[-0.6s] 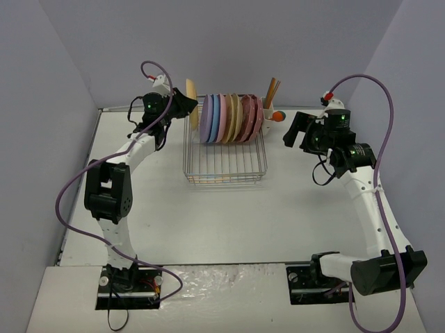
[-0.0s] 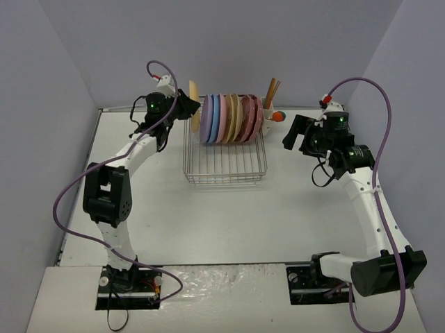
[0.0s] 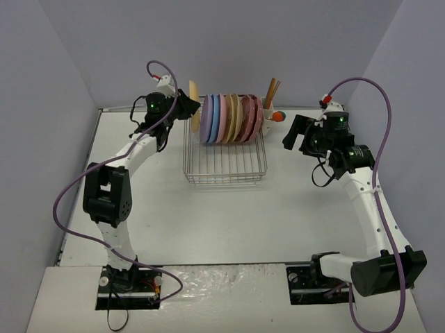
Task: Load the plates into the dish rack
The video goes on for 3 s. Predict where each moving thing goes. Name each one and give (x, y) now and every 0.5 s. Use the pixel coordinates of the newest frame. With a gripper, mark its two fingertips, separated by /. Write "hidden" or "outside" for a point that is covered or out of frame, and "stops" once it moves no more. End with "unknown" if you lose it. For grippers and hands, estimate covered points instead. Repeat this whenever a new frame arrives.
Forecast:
yellow plate: (195, 107) (197, 110) (199, 114) (199, 118) stops
robot's left gripper: (199, 104)/(201, 104) (204, 98)/(206, 98) (203, 109)/(205, 108) (203, 117)/(205, 117) (190, 118)/(206, 118) (139, 119)/(168, 121) (91, 176)/(125, 172)
robot's right gripper: (285, 141)/(310, 147) (285, 141)/(311, 147) (285, 143)/(311, 149) (285, 144)/(311, 150) (286, 144)/(312, 150) (304, 137)/(334, 141) (314, 144)/(346, 148)

